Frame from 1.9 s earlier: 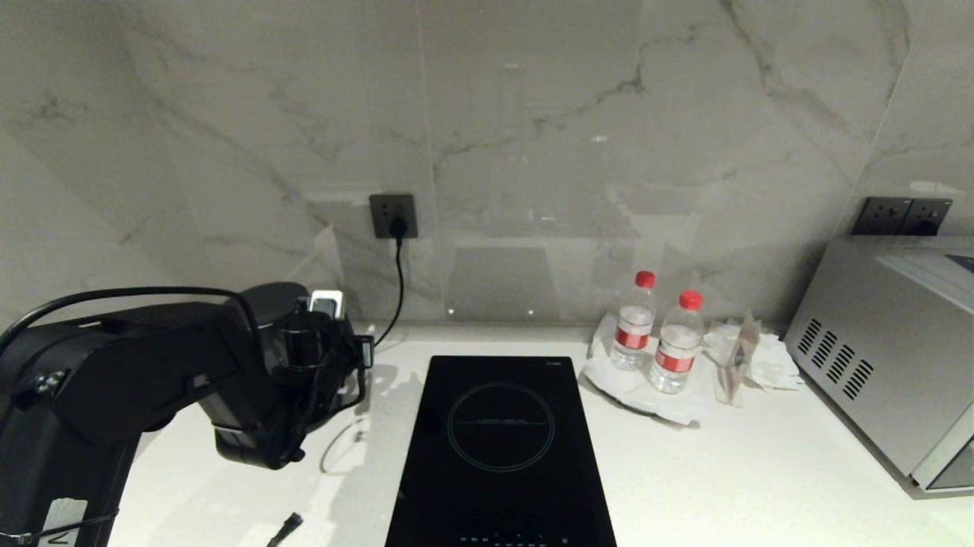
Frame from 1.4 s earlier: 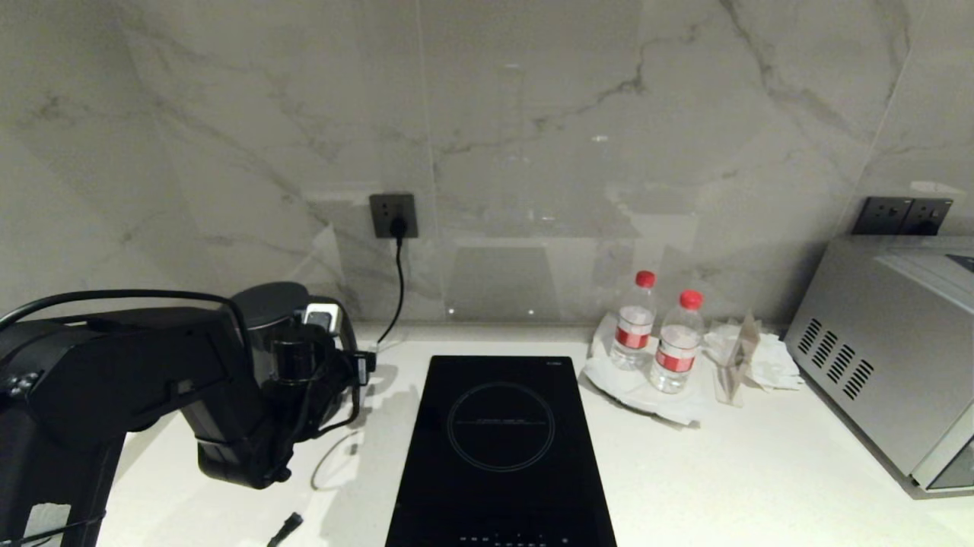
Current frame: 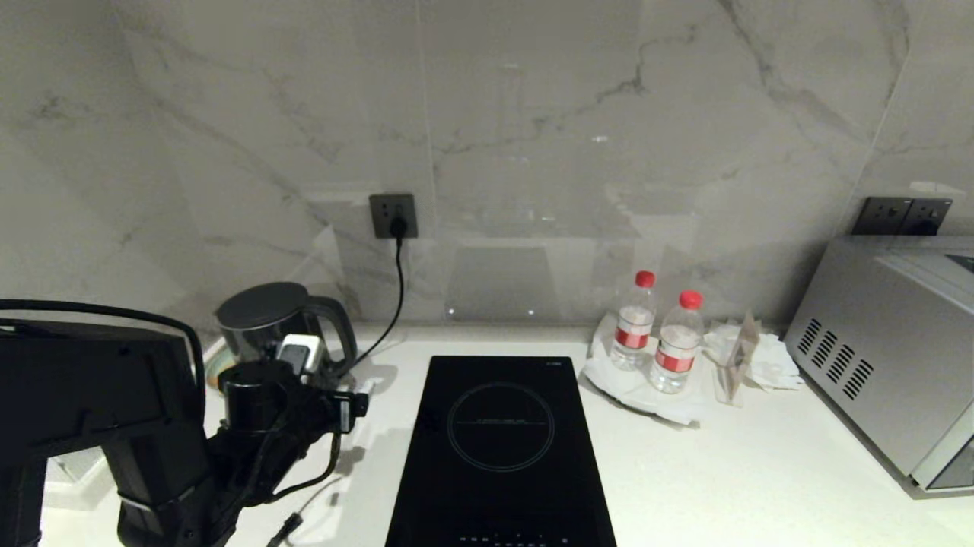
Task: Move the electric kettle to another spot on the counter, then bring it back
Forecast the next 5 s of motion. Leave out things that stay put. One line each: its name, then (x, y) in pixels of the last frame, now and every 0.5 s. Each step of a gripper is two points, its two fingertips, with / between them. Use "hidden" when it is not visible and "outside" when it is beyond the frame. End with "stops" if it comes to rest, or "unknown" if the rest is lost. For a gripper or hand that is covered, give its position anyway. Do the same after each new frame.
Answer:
black electric kettle: (285, 359) (285, 359) (285, 359) (285, 359) (285, 359) (285, 359) (285, 359) (285, 359) (285, 359) (277, 351) (256, 336)
robot's left gripper: (306, 372)/(374, 374) (275, 360)/(351, 361) (231, 337)/(322, 339) (100, 370)/(176, 368) outside outside outside outside outside outside outside

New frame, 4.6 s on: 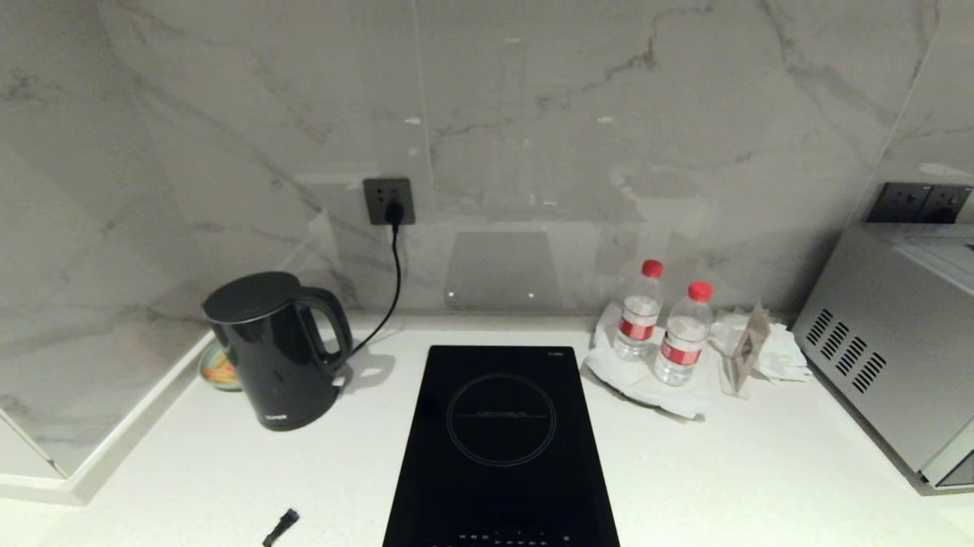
black electric kettle: (275, 349) (251, 333) (227, 316) (219, 313) stops
robot's left gripper: outside outside outside outside outside (111, 393)/(114, 393) (289, 360)/(292, 360) (372, 360)/(374, 360) (405, 355)/(408, 355) (375, 340)/(412, 340) (349, 337)/(406, 335)

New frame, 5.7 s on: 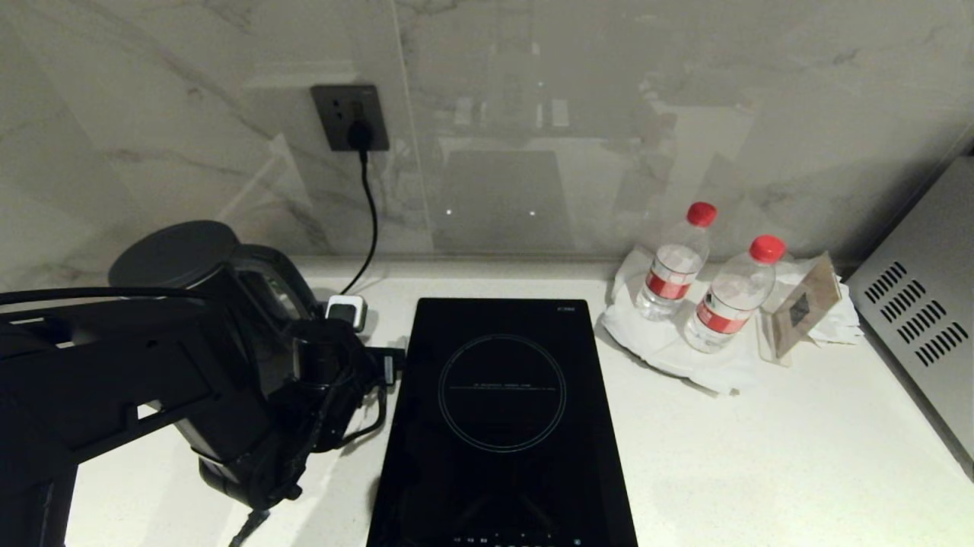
robot's left gripper: (343, 332)/(406, 332) (334, 340)/(400, 339) (323, 340)/(392, 337) (322, 346)/(390, 343) (318, 348)/(386, 345) (314, 343)/(383, 339) (308, 337)/(377, 332) (302, 342)/(370, 336) (302, 345)/(370, 339) (300, 347)/(370, 342) (304, 368)/(374, 365)

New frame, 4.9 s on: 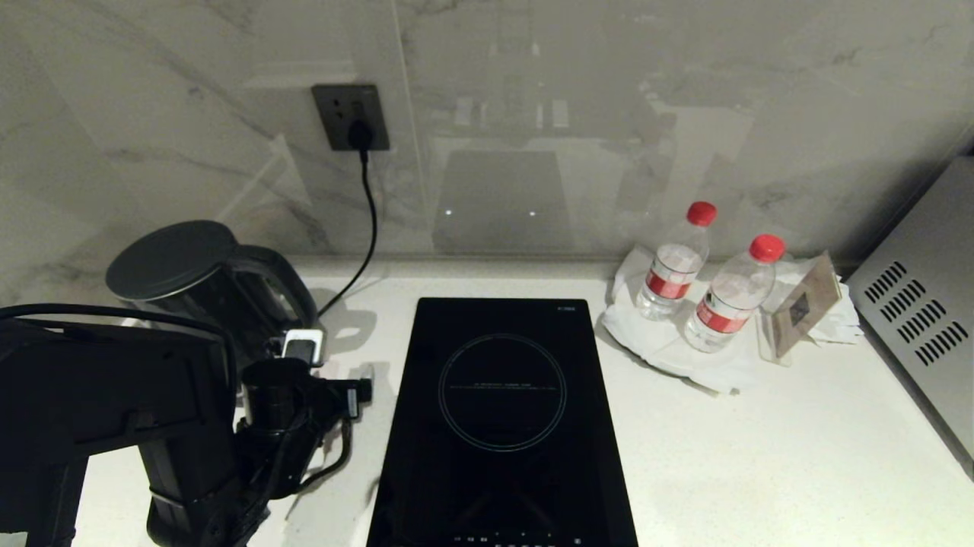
robot's left gripper: (302, 364)/(373, 361) (317, 370)/(384, 368) (321, 362)/(388, 359) (317, 356)/(384, 352) (315, 352)/(382, 349) (313, 350)/(381, 345) (311, 361)/(379, 358) (301, 371)/(374, 369) (285, 353)/(366, 349) (281, 314)/(364, 308) (277, 286)/(358, 276)

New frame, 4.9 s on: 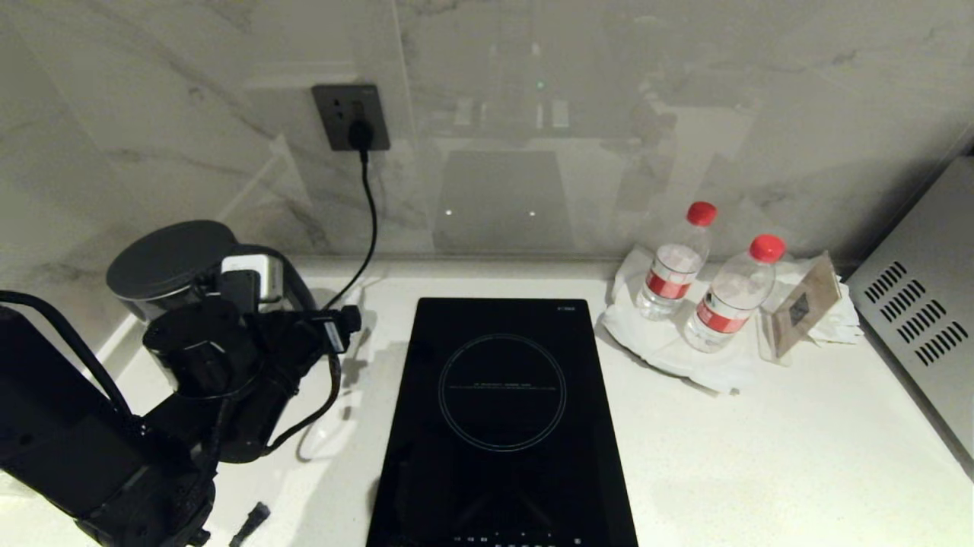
black electric kettle: (213, 311) (213, 311) (213, 311) (219, 311) (220, 310) (210, 303) (193, 285) (163, 294) (144, 322) (140, 350) (136, 378)
robot's left gripper: (279, 290)/(360, 281) (272, 274)/(351, 263) (272, 260)/(350, 248) (284, 256)/(333, 249) (295, 254)/(313, 251) (283, 248)/(301, 245) (268, 217)/(287, 214) (248, 224)/(270, 222) (232, 246)/(254, 244) (216, 265)/(240, 263) (211, 286)/(235, 284)

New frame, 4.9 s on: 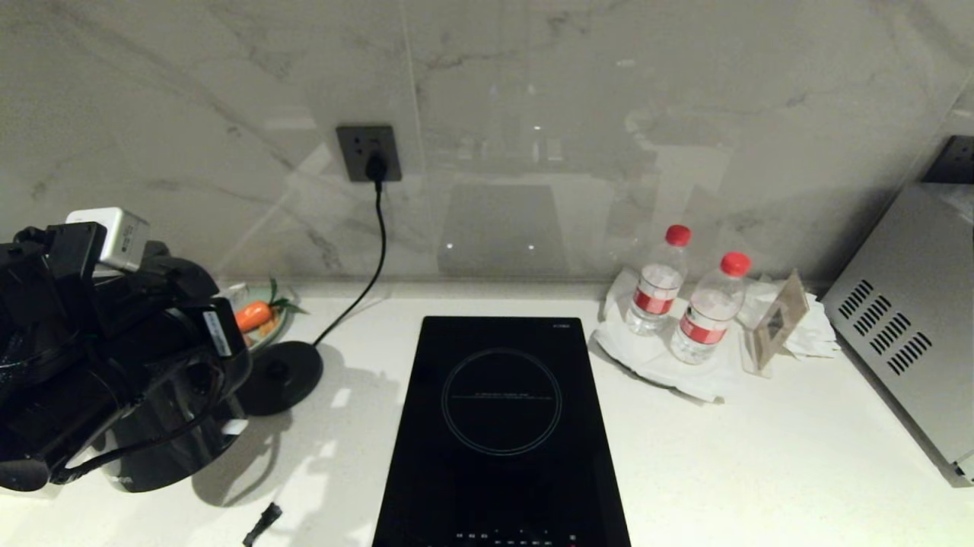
black electric kettle: (137, 371) (133, 393) (128, 413) (134, 420) (124, 426) (116, 432) (114, 435) (113, 435) stops
robot's left gripper: (211, 279)/(235, 277) (210, 291)/(234, 289) (216, 313)/(240, 311) (220, 321)/(244, 319) (209, 326)/(233, 324) (202, 330)/(226, 328) stops

